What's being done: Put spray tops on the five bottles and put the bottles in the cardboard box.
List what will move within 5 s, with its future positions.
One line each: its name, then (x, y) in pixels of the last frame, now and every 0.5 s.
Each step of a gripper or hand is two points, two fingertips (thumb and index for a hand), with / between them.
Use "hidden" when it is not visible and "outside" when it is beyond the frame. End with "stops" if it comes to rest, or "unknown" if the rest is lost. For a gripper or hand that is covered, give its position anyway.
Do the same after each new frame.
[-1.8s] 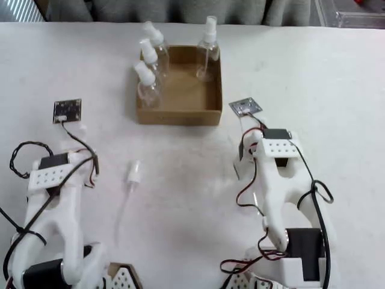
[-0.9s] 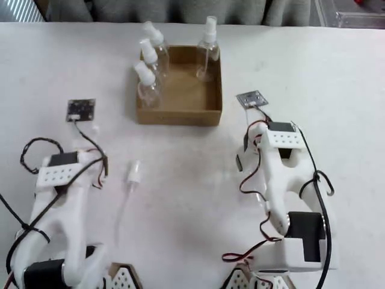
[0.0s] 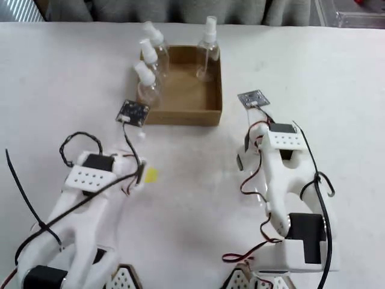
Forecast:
clear plastic bottle: (255, 181) (255, 181) (255, 181) (255, 181) (261, 150) (252, 132) (222, 124) (195, 128) (183, 134) (181, 137) (179, 140)
white spray top with tube: (129, 189) (129, 189) (129, 189) (121, 188) hidden hidden (60, 101) (79, 70) (115, 45) (133, 45) (138, 51)
left gripper: (120, 172)/(154, 177) (122, 173)/(150, 178) (126, 173)/(149, 178) (125, 170)/(138, 173) (103, 163)/(117, 164) (80, 143)/(96, 142) (57, 110)/(76, 101) (62, 57)/(85, 46) (97, 26)/(120, 17) (118, 26)/(141, 19) (125, 30)/(149, 26)
right gripper: (242, 170)/(266, 169) (242, 170)/(266, 169) (242, 170)/(266, 169) (242, 170)/(266, 169) (245, 142)/(273, 138) (234, 126)/(264, 120) (206, 120)/(236, 113) (179, 125)/(209, 115) (167, 134)/(196, 120) (164, 138)/(193, 123) (162, 141)/(190, 126)

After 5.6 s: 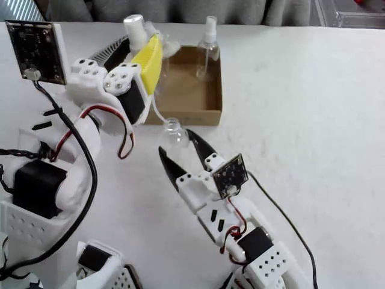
clear plastic bottle: (177, 143) (177, 143) (177, 143) (177, 143) (176, 144) (174, 145) (176, 145) (179, 144) (182, 142) (185, 137) (184, 130)
white spray top with tube: (144, 59) (144, 61) (148, 63) (160, 85) (171, 113) (170, 122) (172, 122) (175, 120) (178, 118) (184, 112) (184, 104)
left gripper: (134, 36)/(158, 34) (133, 38)/(157, 36) (137, 40)/(160, 39) (150, 66)/(172, 66) (163, 98)/(184, 100) (160, 110)/(183, 115) (151, 116)/(185, 127) (119, 121)/(148, 127) (137, 145)/(141, 148) (176, 163)/(179, 166) (181, 162)/(184, 165)
right gripper: (159, 146)/(187, 129) (159, 146)/(187, 129) (159, 146)/(187, 129) (159, 146)/(187, 129) (158, 147)/(185, 130) (157, 149)/(183, 132) (159, 148)/(186, 131) (162, 146)/(190, 129) (165, 144)/(193, 128) (169, 137)/(199, 121) (168, 130)/(199, 115)

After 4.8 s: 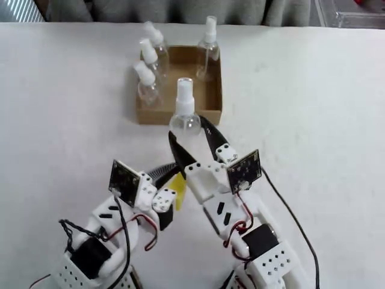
clear plastic bottle: (185, 131) (183, 128) (181, 127) (180, 128) (178, 128) (175, 128) (202, 106) (205, 93) (207, 80) (209, 73) (208, 74)
white spray top with tube: (185, 105) (184, 103) (183, 103) (185, 108) (187, 113) (189, 118) (218, 95) (216, 80) (215, 65) (213, 56) (212, 57)
left gripper: (182, 164)/(185, 167) (179, 159)/(183, 162) (178, 157)/(182, 160) (179, 157)/(183, 160) (179, 156)/(183, 159) (172, 150)/(176, 153) (146, 146)/(150, 148) (128, 145)/(132, 146) (109, 143)/(114, 144) (98, 142)/(103, 143) (98, 142)/(103, 143)
right gripper: (169, 131)/(200, 116) (168, 128)/(198, 115) (166, 128)/(196, 115) (165, 129)/(196, 117) (165, 129)/(197, 117) (164, 129)/(197, 119) (194, 101)/(228, 96) (195, 89)/(226, 85) (197, 77)/(223, 73) (198, 70)/(222, 66) (197, 70)/(221, 66)

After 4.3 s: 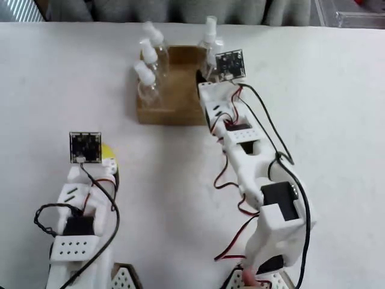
left gripper: (98, 142)/(103, 143) (98, 142)/(103, 143) (98, 142)/(103, 143) (98, 142)/(103, 143) (98, 142)/(103, 143) (98, 142)/(103, 143) (98, 142)/(103, 143) (98, 142)/(103, 142) (98, 141)/(103, 141) (98, 141)/(103, 141) (104, 148)/(109, 149)
right gripper: (198, 70)/(222, 66) (197, 70)/(221, 66) (196, 70)/(220, 66) (195, 70)/(219, 66) (195, 71)/(220, 67) (196, 72)/(220, 67) (198, 74)/(222, 69) (203, 79)/(228, 73) (225, 92)/(249, 88) (246, 107)/(266, 105) (256, 134)/(265, 134)
human hand: (243, 287)/(247, 271) (237, 287)/(243, 273) (232, 287)/(240, 275) (226, 288)/(237, 276) (222, 284)/(236, 274) (217, 280)/(235, 273) (220, 280)/(237, 276) (224, 282)/(238, 281) outside outside outside

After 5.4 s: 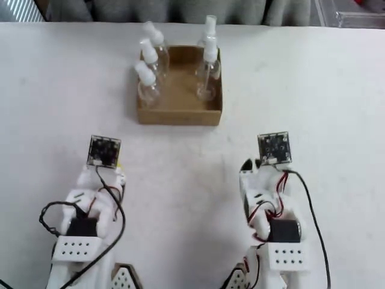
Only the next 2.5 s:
left gripper: (110, 158)/(115, 159) (111, 177)/(115, 178) (110, 187)/(115, 188) (110, 196)/(115, 197) (109, 200)/(114, 201) (109, 200)/(114, 201)
right gripper: (250, 158)/(257, 159) (242, 178)/(248, 178) (243, 187)/(250, 187) (245, 196)/(251, 196) (245, 200)/(251, 200) (245, 200)/(251, 200)

